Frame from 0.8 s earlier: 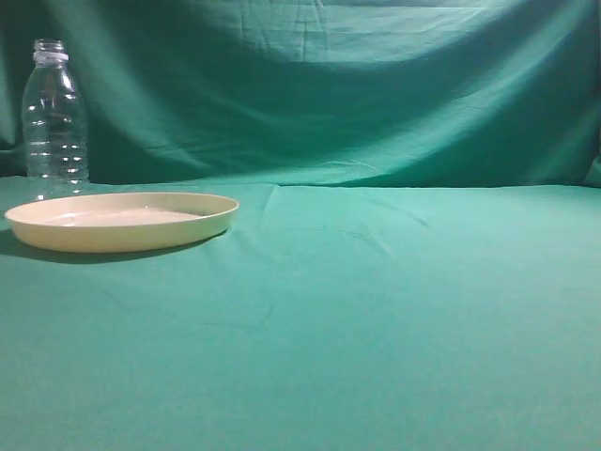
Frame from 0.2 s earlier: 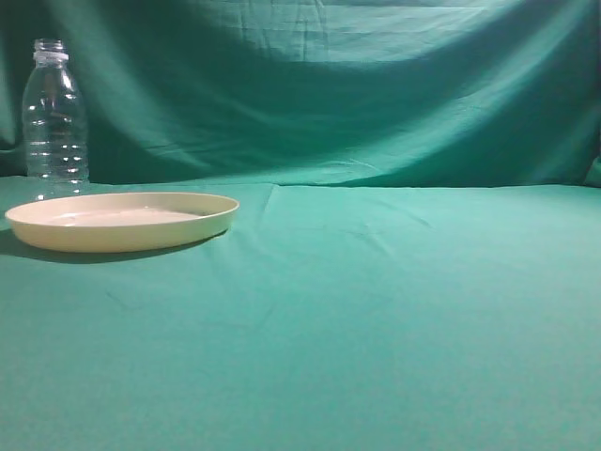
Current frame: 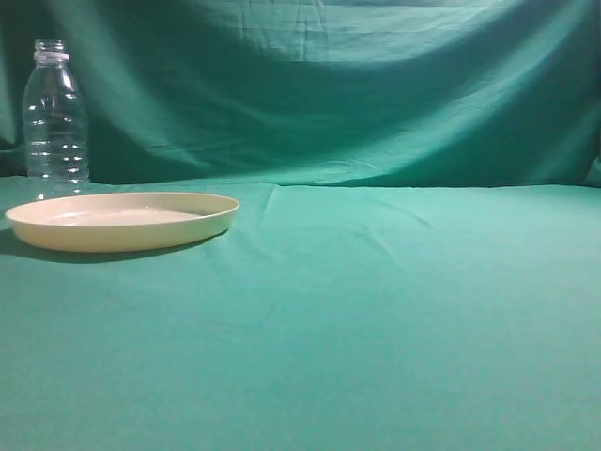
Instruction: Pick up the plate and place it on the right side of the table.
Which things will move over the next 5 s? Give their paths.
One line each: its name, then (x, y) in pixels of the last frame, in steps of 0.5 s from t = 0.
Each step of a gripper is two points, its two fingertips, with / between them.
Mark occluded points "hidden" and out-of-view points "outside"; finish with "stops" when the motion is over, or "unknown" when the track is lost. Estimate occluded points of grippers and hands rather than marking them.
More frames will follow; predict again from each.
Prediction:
cream round plate: (122, 221) (122, 221) (122, 221) (122, 221) (122, 221) (129, 212) (163, 167) (197, 122) (299, 143) (418, 182) (537, 220)
black robot gripper: outside outside outside (362, 76)/(376, 80) (270, 136)/(323, 138) (188, 186)/(272, 185) (231, 133)/(282, 131) (274, 81)/(292, 77) outside outside outside

